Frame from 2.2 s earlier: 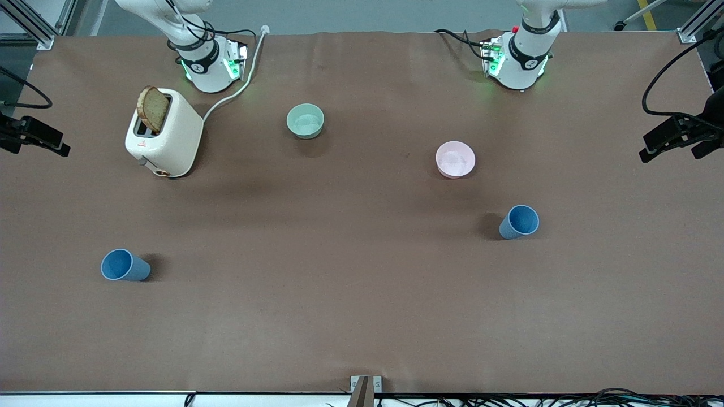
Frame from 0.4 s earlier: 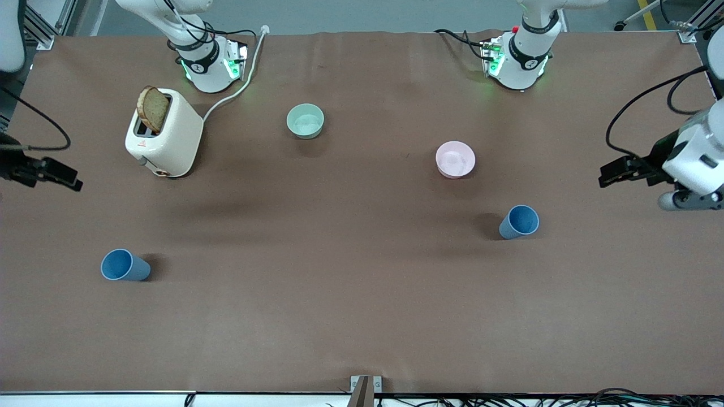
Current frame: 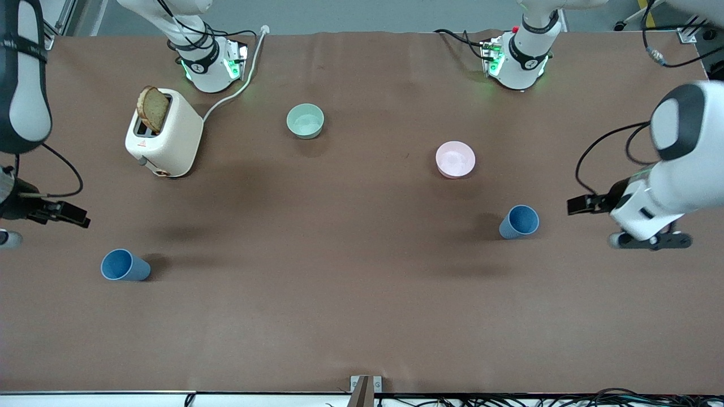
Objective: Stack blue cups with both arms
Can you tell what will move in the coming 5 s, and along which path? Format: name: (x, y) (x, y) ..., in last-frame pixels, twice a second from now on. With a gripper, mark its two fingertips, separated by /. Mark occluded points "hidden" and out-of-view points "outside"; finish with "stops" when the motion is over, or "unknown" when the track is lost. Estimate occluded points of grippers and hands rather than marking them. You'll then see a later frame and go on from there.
blue cup: (124, 266) (124, 266) (125, 266) (125, 266) (122, 268) (94, 244) (72, 196) (69, 163) (71, 162) (86, 167) (157, 184)
blue cup: (519, 222) (519, 222) (519, 222) (519, 222) (517, 225) (479, 226) (424, 220) hidden hidden (359, 216) (359, 216)
robot's left gripper: (569, 212)/(608, 212) (530, 225)/(563, 225) (522, 225)/(554, 226) (522, 224)/(543, 224) (529, 226)/(531, 226) (509, 233)/(511, 234) (412, 225)/(414, 226) (377, 222)/(379, 223) (369, 218)/(376, 223) (430, 223)/(465, 240) (554, 241)/(599, 244)
robot's right gripper: (48, 220)/(86, 224) (74, 249)/(108, 253) (82, 258)/(113, 262) (106, 261)/(119, 263) (110, 266)/(112, 266) (77, 248)/(79, 248) (56, 193)/(57, 193) (52, 161)/(54, 161) (56, 161)/(57, 161) (59, 164)/(61, 164) (138, 187)/(140, 187)

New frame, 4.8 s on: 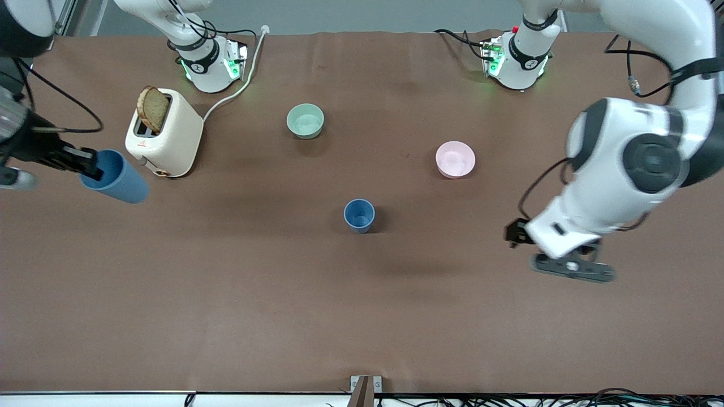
blue cup: (114, 176) (226, 197) (275, 199) (324, 201) (351, 204) (355, 209) stops
robot's left gripper: (514, 244)/(557, 252) (614, 218)/(663, 215) (651, 181)/(700, 176) (640, 177)/(687, 172) (642, 179)/(689, 174) (639, 179)/(686, 175) (633, 171)/(680, 167) (630, 170)/(677, 166) (634, 170)/(681, 166) stops
robot's right gripper: (99, 176)/(101, 176) (218, 195)/(219, 195) (290, 198)/(292, 198) (332, 196)/(333, 196) (338, 203)/(339, 203) (337, 203)/(347, 204) (275, 206)/(309, 212) (116, 210)/(152, 218) (36, 196)/(77, 202) outside/(42, 163) outside/(43, 137)

